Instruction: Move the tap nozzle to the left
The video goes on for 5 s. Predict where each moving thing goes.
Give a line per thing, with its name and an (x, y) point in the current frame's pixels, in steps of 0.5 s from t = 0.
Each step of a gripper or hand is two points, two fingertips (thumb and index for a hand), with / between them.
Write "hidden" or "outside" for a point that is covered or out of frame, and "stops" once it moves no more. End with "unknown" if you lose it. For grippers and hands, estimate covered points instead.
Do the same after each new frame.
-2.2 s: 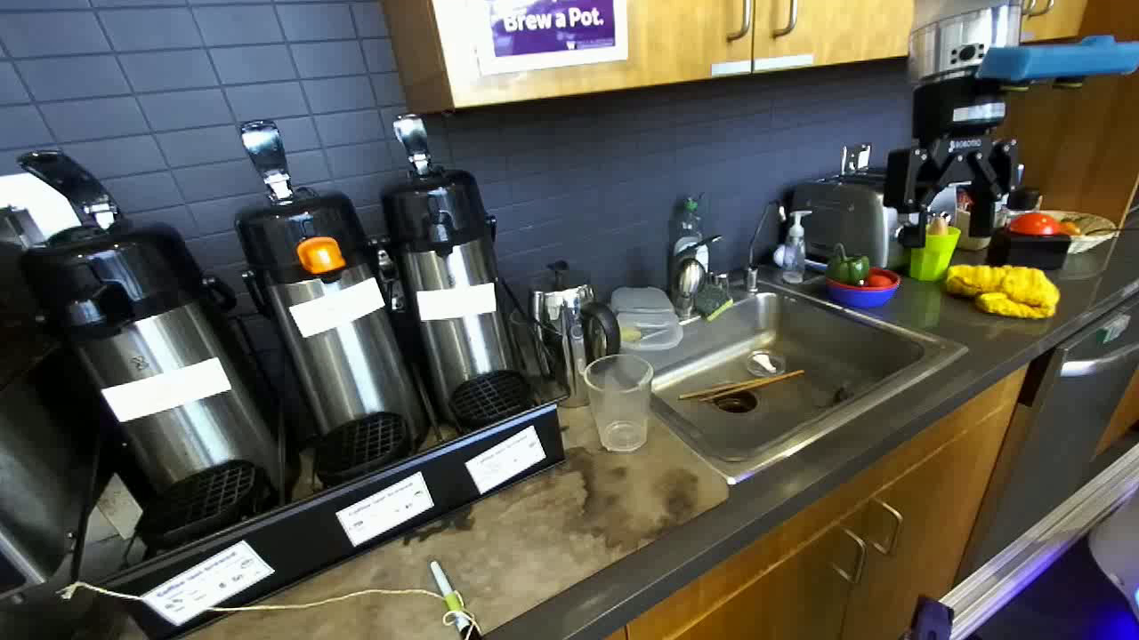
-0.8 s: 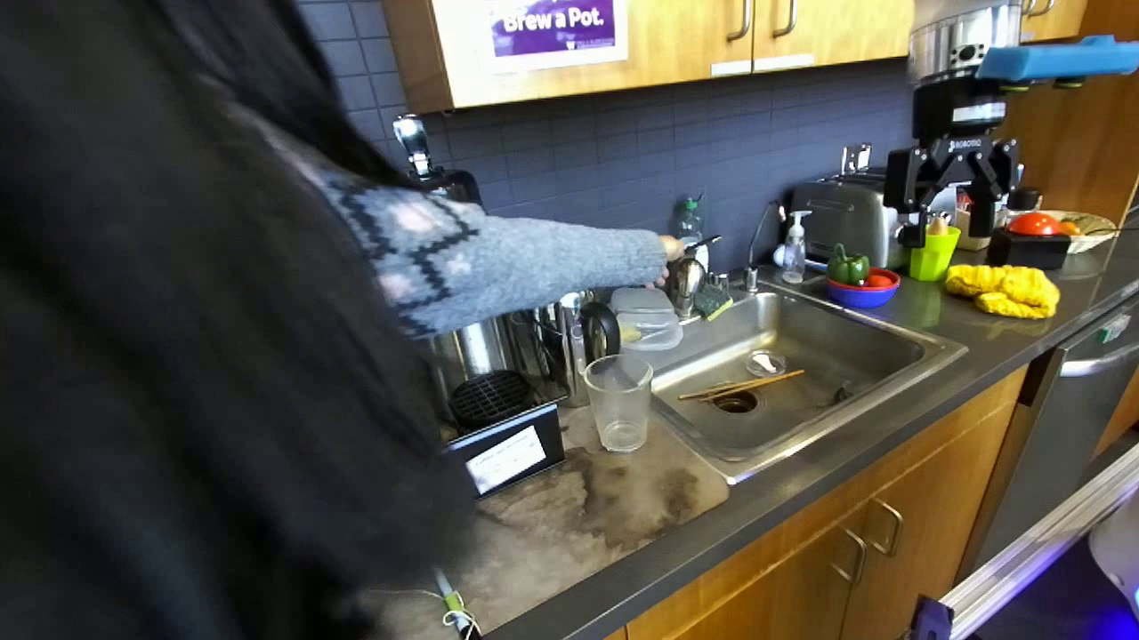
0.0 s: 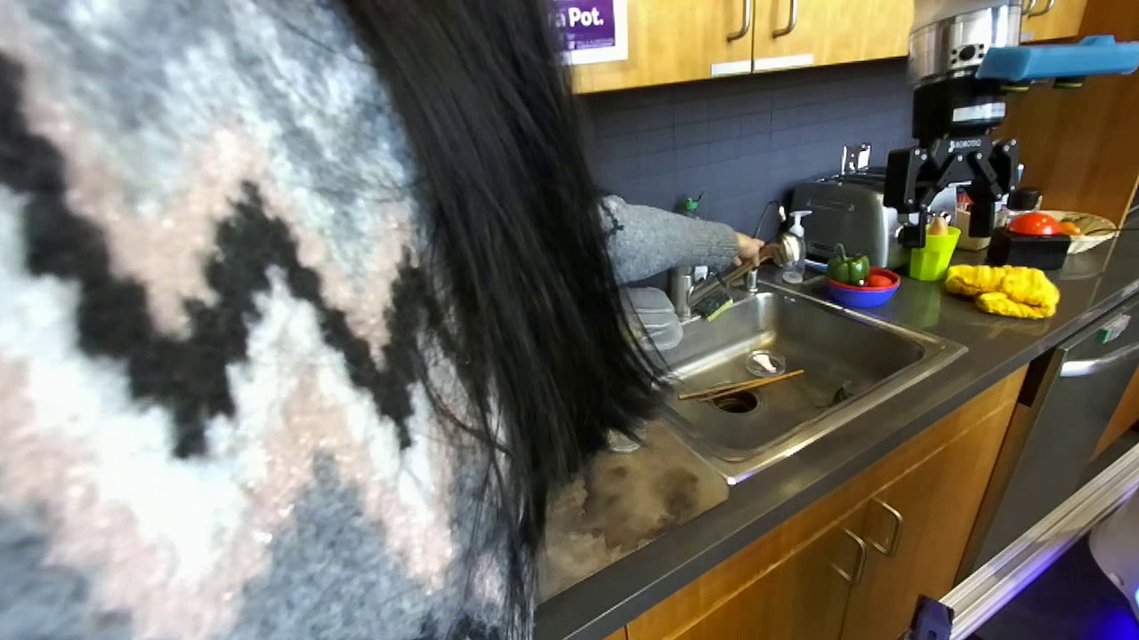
human hand: (767, 251)/(781, 247) (759, 252)/(771, 250) (740, 247)/(750, 245) (633, 121)/(657, 126) outside outside outside outside outside outside outside

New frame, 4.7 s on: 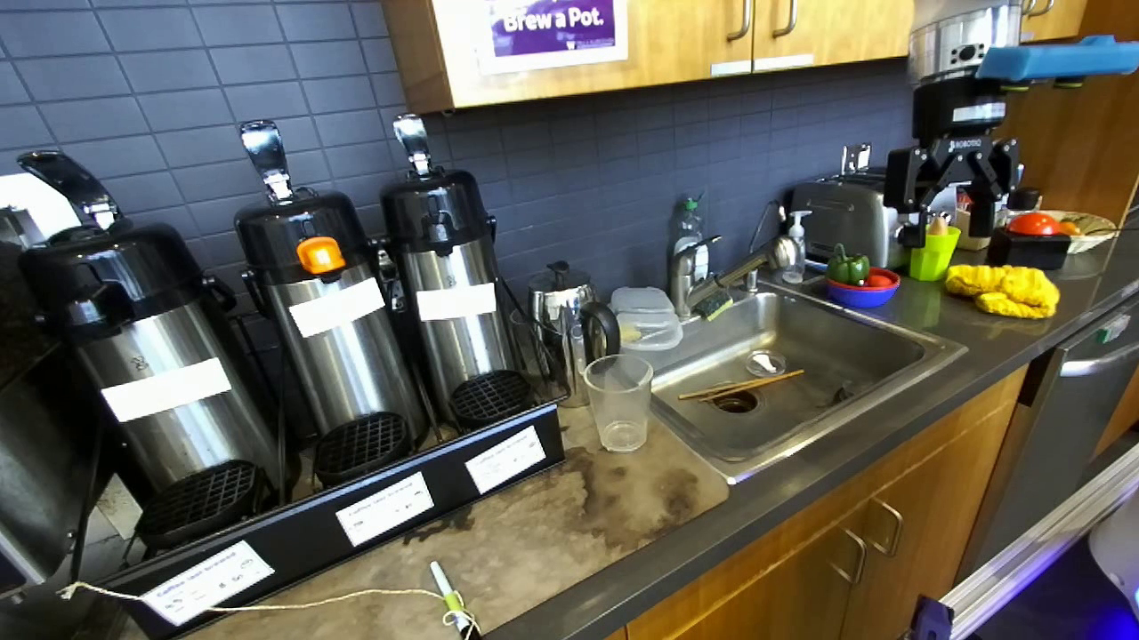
gripper: (976, 237)/(915, 246) (976, 237)/(915, 246) (976, 237)/(915, 246) (976, 237)/(915, 246) (976, 237)/(915, 246) (975, 237)/(914, 245) (941, 229)/(884, 234) (919, 215)/(862, 210) (891, 211)/(841, 181) (845, 245)/(805, 204) (836, 266)/(796, 231)

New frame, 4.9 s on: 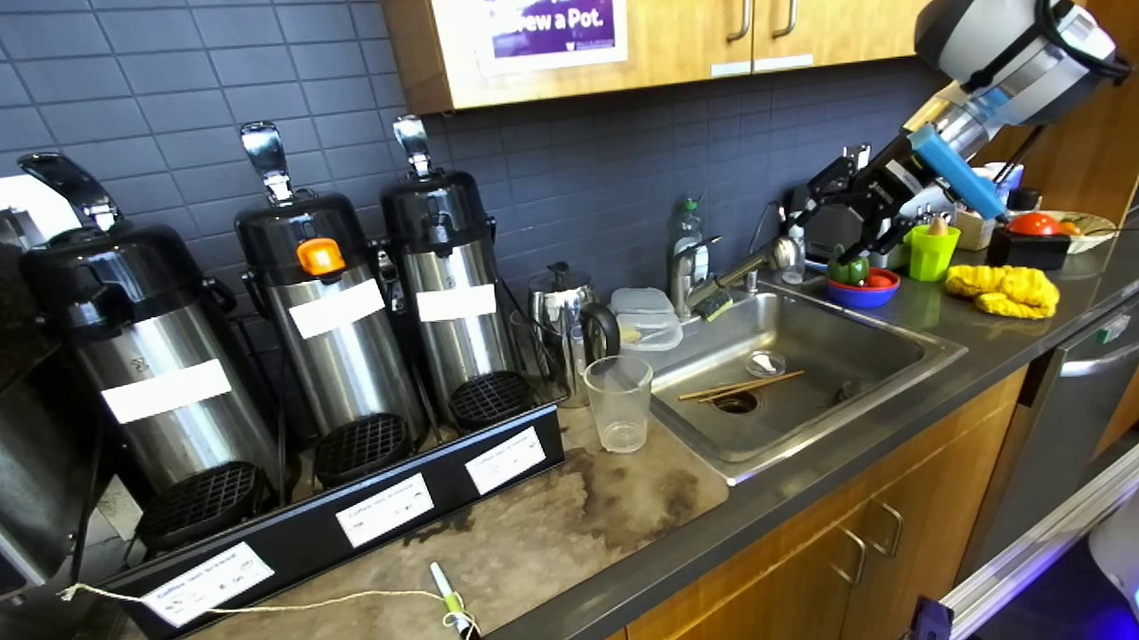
gripper: (836, 263)/(796, 227) (841, 273)/(803, 239) (852, 264)/(815, 230) (853, 264)/(816, 230) (853, 251)/(821, 216) (846, 237)/(824, 195) (823, 239)/(809, 196) (805, 243)/(792, 203) (796, 253)/(783, 214) (791, 269)/(777, 230) (789, 278)/(774, 240)

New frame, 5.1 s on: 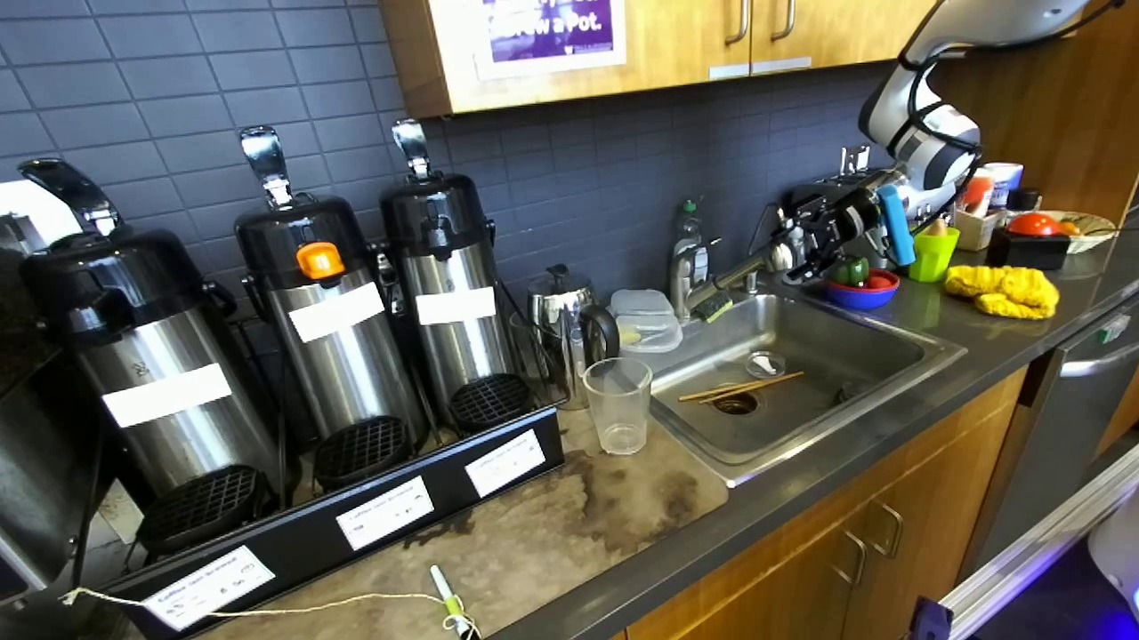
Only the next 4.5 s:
metal tap nozzle: (740, 270) (740, 270) (740, 270) (739, 274) (734, 276) (728, 278) (718, 282) (710, 284) (703, 285) (696, 286)
gripper: (787, 277)/(773, 239) (771, 271)/(758, 233) (763, 270)/(750, 233) (760, 285)/(747, 247) (750, 289)/(737, 252) (740, 292)/(727, 254) (727, 303)/(714, 264) (717, 309)/(703, 269) (705, 311)/(692, 270) (711, 297)/(695, 258)

